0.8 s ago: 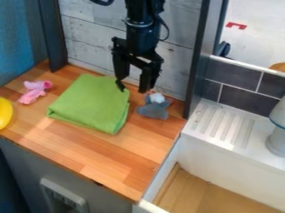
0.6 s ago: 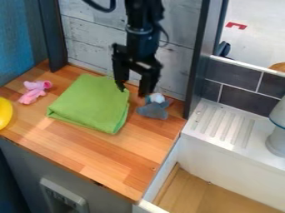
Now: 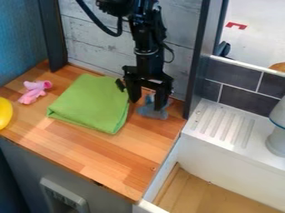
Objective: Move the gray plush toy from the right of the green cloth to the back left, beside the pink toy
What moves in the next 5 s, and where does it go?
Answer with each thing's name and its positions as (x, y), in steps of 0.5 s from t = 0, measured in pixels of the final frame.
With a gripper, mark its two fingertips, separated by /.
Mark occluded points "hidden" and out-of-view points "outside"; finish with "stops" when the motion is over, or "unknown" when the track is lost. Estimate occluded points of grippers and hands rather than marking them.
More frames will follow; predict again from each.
gray plush toy: (155, 107) (154, 108) (148, 110) (131, 91) (99, 62) (75, 56) (68, 60) (61, 67) (55, 74) stops
black robot gripper: (134, 102)/(158, 111) (135, 104)/(158, 111) (134, 106)/(151, 114) (120, 87)/(133, 96) (87, 59)/(98, 67) (64, 53)/(75, 60) (58, 57)/(68, 64) (52, 65)/(62, 71) (46, 72)/(58, 79) (40, 65)/(57, 74) (49, 60)/(69, 69)

